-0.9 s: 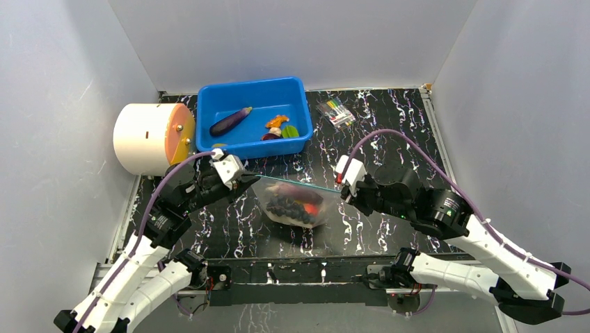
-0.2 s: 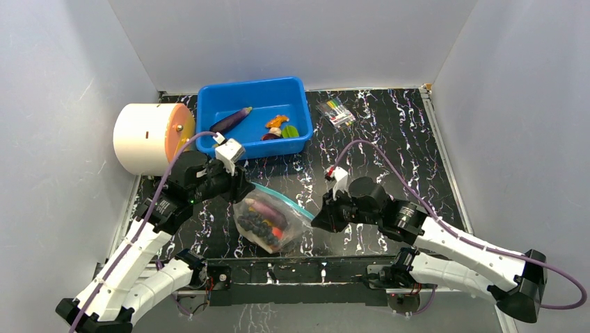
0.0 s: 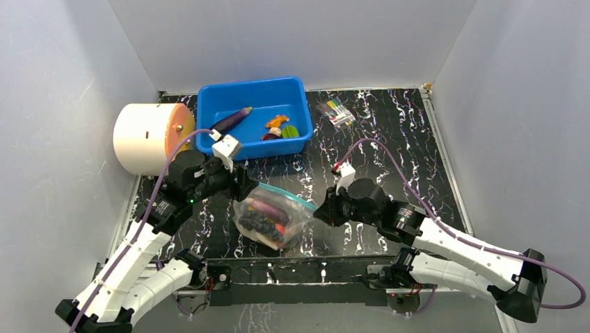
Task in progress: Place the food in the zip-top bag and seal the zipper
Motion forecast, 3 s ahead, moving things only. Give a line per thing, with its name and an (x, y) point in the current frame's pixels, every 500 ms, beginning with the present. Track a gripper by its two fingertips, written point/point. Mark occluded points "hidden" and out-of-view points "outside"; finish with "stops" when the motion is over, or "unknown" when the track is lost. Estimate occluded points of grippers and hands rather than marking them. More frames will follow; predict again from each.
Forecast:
clear zip-top bag of food: (272, 215) (282, 191) (295, 190) (303, 192) stops
robot's left gripper: (248, 173)/(259, 182) (247, 162)/(261, 173) (247, 163)/(260, 174) (247, 163)/(262, 175) (243, 161)/(265, 175) (237, 153)/(261, 160) (231, 145)/(256, 152)
robot's right gripper: (315, 213)/(316, 213) (328, 197)/(328, 197) (340, 199)/(340, 199) (347, 212)/(351, 213) (339, 184)/(364, 188) (346, 160)/(372, 162) (349, 157)/(375, 158)

